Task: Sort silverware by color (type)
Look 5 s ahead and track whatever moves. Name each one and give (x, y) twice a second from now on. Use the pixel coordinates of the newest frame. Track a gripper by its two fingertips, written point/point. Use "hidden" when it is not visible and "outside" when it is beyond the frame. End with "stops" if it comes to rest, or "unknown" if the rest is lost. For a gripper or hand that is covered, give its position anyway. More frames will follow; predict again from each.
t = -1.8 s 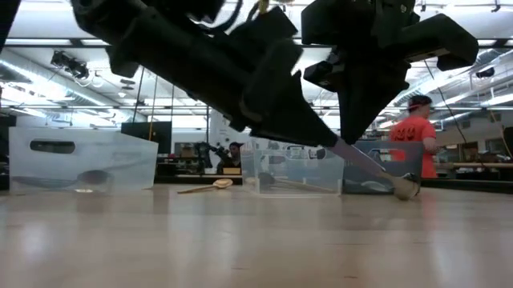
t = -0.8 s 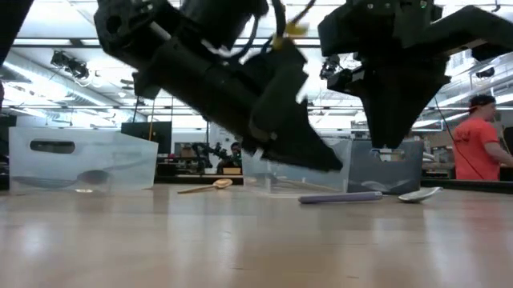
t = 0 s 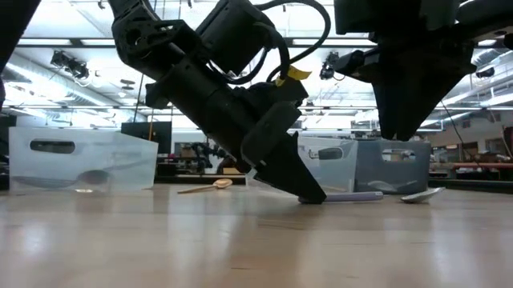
metal spoon with purple handle: (372, 196) (353, 191) (342, 191) (345, 196) (344, 196) (341, 195) (338, 187) (336, 179) (322, 177) (281, 142) (246, 90)
robot's left gripper: (305, 218)/(309, 219) (286, 171)/(286, 171) (275, 203)/(276, 204) (277, 200)/(279, 202) (257, 183)/(258, 185) (267, 175)/(267, 178) (279, 158)/(274, 171) (283, 159)/(279, 169) (273, 174)/(272, 175) (216, 143)/(214, 143) (201, 88)/(199, 87)
robot's right gripper: (402, 139)/(388, 138) (406, 140)/(393, 139) (397, 138)/(385, 137) (373, 164)/(366, 161) (352, 196)/(351, 189) (354, 201)/(354, 200) (336, 182)/(336, 182) (330, 176)/(330, 176) (330, 174)/(330, 175) (340, 111)/(337, 115) (339, 112)/(338, 113)

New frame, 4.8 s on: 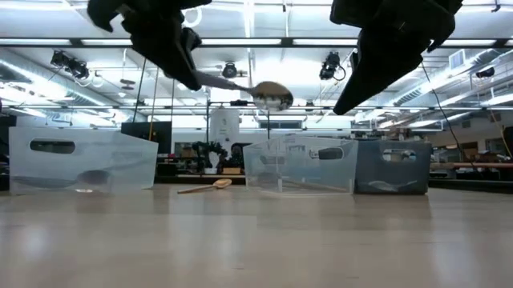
metal spoon with purple handle: (244, 90) (261, 78) (282, 59) hidden hidden hidden hidden hidden hidden hidden (353, 126)
robot's left gripper: (196, 91)/(194, 90) (220, 83)/(220, 83) (263, 44)/(264, 43) outside outside outside outside outside (261, 35)/(265, 29) (244, 67)/(246, 62) (232, 82)/(234, 77)
robot's right gripper: (338, 110)/(336, 112) (331, 104)/(332, 104) (304, 44)/(308, 47) outside outside outside outside outside outside (308, 73)/(310, 74) (352, 142)/(355, 142)

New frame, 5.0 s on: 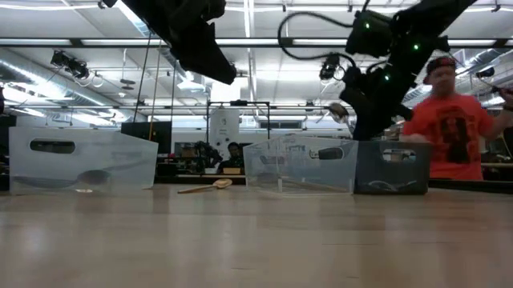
metal spoon with purple handle: (353, 126) (373, 161) (383, 182) stops
slim copper-colored spoon: (208, 187) (208, 187) (208, 187) (208, 187) (208, 187) (208, 187) (210, 177) (213, 165) (220, 152) (238, 114) (262, 74)
robot's left gripper: (232, 82)/(234, 77) (232, 82)/(234, 77) (215, 106)/(217, 104) (214, 133)/(220, 132) (209, 164)/(218, 167) (203, 183)/(214, 187) (204, 193)/(208, 194) (206, 190)/(207, 191) (215, 149)/(216, 149) (239, 116)/(240, 116) (262, 77)/(263, 77)
robot's right gripper: (352, 142)/(355, 142) (373, 167)/(377, 167) (359, 147)/(367, 150) (343, 100)/(350, 104) (331, 78)/(337, 84) (322, 65)/(328, 72) (317, 60)/(323, 67) (317, 59)/(323, 67) (313, 52)/(318, 60) (312, 46)/(316, 55) (312, 34)/(316, 43)

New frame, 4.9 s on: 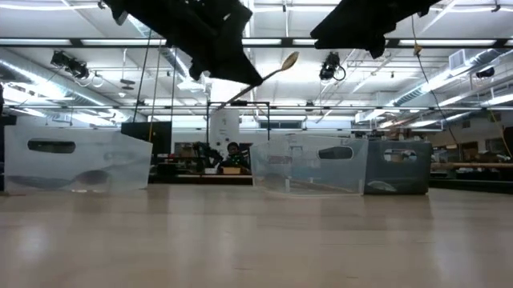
slim copper-colored spoon: (258, 82) (274, 44) (279, 18) (282, 2) (277, 3) (279, 5) (282, 14) (292, 54) (301, 93) (303, 133) (299, 164)
robot's left gripper: (259, 83)/(260, 83) (275, 45)/(275, 44) (282, 15)/(283, 14) outside outside outside outside (256, 48)/(258, 42) (223, 91)/(224, 86) (220, 91)/(221, 85) (212, 83)/(212, 77)
robot's right gripper: (312, 37)/(316, 47) (311, 18)/(314, 28) (308, 6)/(311, 17) (308, 5)/(310, 15) outside outside outside (308, 69)/(309, 70) (305, 101)/(306, 102) (308, 148)/(310, 149) (307, 176)/(309, 177)

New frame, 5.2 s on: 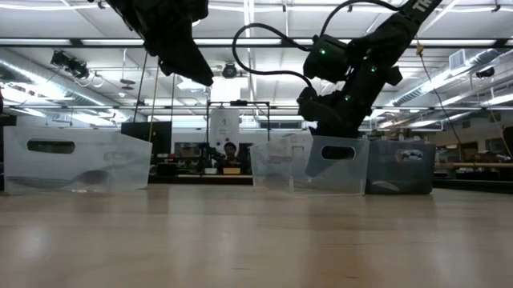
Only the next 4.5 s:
robot's left gripper: (211, 84)/(211, 78) (209, 56)/(208, 50) (170, 54)/(167, 46) (138, 50)/(132, 41) (129, 59)/(120, 49) stops
robot's right gripper: (307, 173)/(310, 174) (308, 132)/(313, 138) (337, 63)/(337, 72) (368, 58)/(367, 67) (380, 66)/(378, 78) stops

